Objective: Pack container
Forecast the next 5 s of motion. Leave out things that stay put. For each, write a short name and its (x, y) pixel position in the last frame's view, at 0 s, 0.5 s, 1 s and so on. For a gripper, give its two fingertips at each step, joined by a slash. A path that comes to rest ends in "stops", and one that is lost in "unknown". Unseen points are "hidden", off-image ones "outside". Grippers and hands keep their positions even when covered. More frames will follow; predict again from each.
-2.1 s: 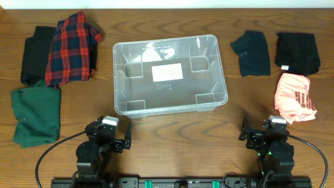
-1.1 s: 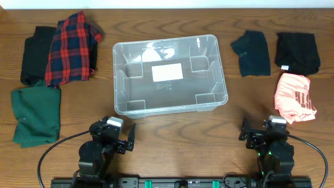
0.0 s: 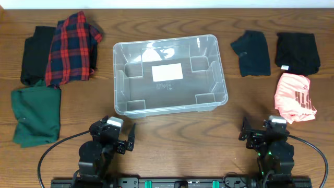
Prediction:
robot's left gripper: (109, 116)/(135, 124) (109, 116)/(135, 123) (98, 95)/(128, 102) (40, 62)/(76, 62) (23, 74)/(54, 67) (21, 61)/(50, 55) (22, 56)/(46, 50) (30, 51)/(49, 45) (46, 54)/(64, 49) (57, 52)/(66, 49) (65, 51)/(66, 51)

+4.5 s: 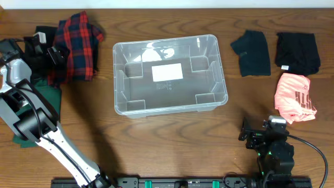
red and navy plaid shirt: (74, 50) (77, 50) (76, 47) (61, 36) (61, 27) (84, 33) (116, 55) (142, 67) (151, 76) (151, 82) (152, 82)
robot's left gripper: (56, 52)/(66, 49) (65, 51)/(66, 51) (56, 45)/(56, 44) (39, 28)/(40, 27) (27, 6)/(28, 6) (77, 17)/(78, 16) (104, 44)/(106, 45) (134, 61)/(135, 61) (142, 69)/(143, 69) (149, 73)/(150, 73) (141, 73)/(157, 68)

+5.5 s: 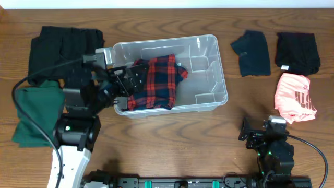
red and navy plaid shirt: (153, 83) (153, 83) (153, 83) (153, 83) (153, 82) (151, 79) (149, 77) stops
robot's left gripper: (128, 66)/(149, 67) (151, 77)/(151, 77) (155, 78)/(155, 78) (158, 95)/(158, 96) (157, 101)/(157, 101) (151, 96)/(151, 96) (152, 74)/(153, 74) (152, 63)/(152, 63) (151, 65)/(151, 66) (131, 39)/(132, 40) (42, 45)/(56, 44)

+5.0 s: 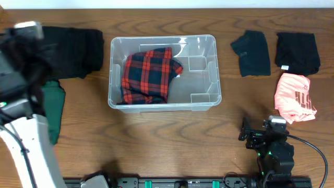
large black folded garment: (65, 54) (65, 54) (65, 54) (65, 54) (65, 54) (65, 54) (65, 54) (65, 54) (68, 52) (77, 48) (69, 37)
robot's left gripper: (42, 45)/(56, 44) (11, 57)/(39, 49) (6, 52)/(29, 42) (4, 59)/(23, 49) (12, 60)/(30, 51) (25, 60)/(42, 51) (29, 63)/(47, 55) (25, 68)/(44, 58) (40, 64)/(53, 57) (52, 55)/(53, 55) (38, 41)/(39, 41)

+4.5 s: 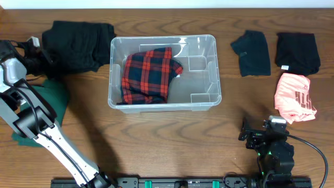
red and navy plaid shirt: (149, 77) (149, 77) (149, 77) (149, 77) (149, 77) (149, 77) (149, 77) (149, 77) (152, 77) (156, 78) (159, 78)
large black folded garment: (77, 48) (69, 37) (60, 26) (52, 15) (91, 20) (123, 28) (125, 26) (124, 27) (130, 38) (136, 48) (142, 58)
robot's left gripper: (52, 55)/(53, 55) (38, 41)/(39, 41) (20, 17)/(20, 16) outside outside (114, 2)/(115, 1) (127, 10)/(128, 9) (130, 15)/(132, 15) (140, 31)/(142, 31) (138, 48)/(139, 47) (153, 54)/(154, 53)

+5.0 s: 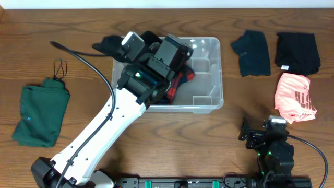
large black folded garment: (142, 58) (146, 64) (150, 70) (153, 78) (154, 82) (154, 82) (154, 80) (153, 78) (153, 75) (152, 73) (151, 72)
robot's left gripper: (153, 54)/(154, 53) (155, 57)/(155, 56) (155, 71)/(171, 46) (140, 80)/(170, 67) (159, 78)/(160, 78) (161, 84)/(162, 85) (159, 89)/(159, 90) (158, 87)/(158, 87) (156, 82)/(156, 82) (149, 80)/(149, 80) (138, 52)/(145, 53)

